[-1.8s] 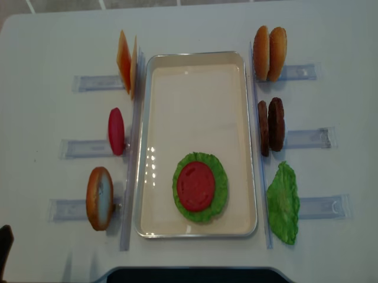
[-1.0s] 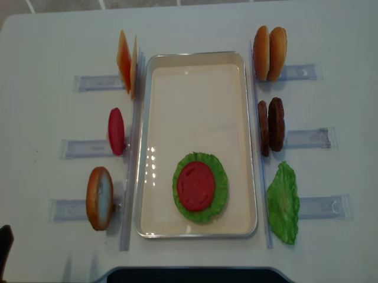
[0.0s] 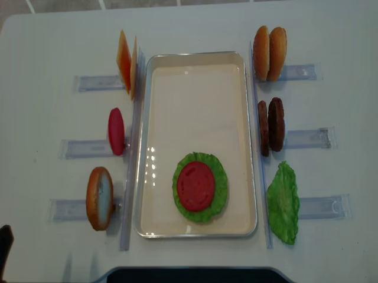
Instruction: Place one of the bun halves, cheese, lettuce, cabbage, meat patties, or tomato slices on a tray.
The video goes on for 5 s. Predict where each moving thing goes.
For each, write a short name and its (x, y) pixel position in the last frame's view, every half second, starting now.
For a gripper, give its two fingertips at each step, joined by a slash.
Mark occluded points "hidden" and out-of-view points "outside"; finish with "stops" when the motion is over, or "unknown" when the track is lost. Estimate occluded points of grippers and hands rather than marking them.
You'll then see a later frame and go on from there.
right gripper: outside outside outside outside (309, 117)/(337, 117) (259, 119)/(289, 118) (245, 122)/(273, 121) (247, 124)/(273, 122) (250, 126)/(273, 123) (254, 126)/(274, 123) (256, 123)/(273, 121)

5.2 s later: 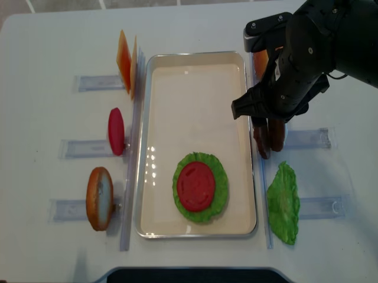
brown meat patty: (261, 131) (261, 131) (261, 131) (262, 128) (262, 112) (258, 95) (216, 137) (187, 165) (189, 186) (192, 183) (194, 184)
right gripper: (256, 122)/(272, 120) (253, 127)/(270, 125) (249, 133)/(268, 129) (248, 133)/(267, 130) (255, 113)/(267, 112) (257, 93)/(266, 96) (217, 133)/(224, 140) (189, 161)/(196, 167) (189, 180)/(196, 183) (191, 177)/(198, 181) (194, 162)/(209, 168)

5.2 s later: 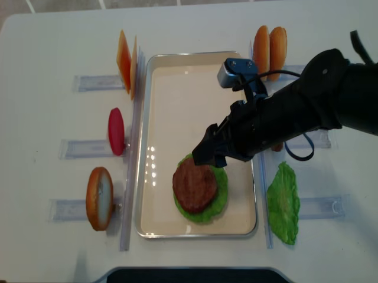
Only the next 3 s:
right gripper: (196, 156)/(214, 163) (265, 109)/(284, 121) (348, 105)/(366, 113) outside outside outside outside

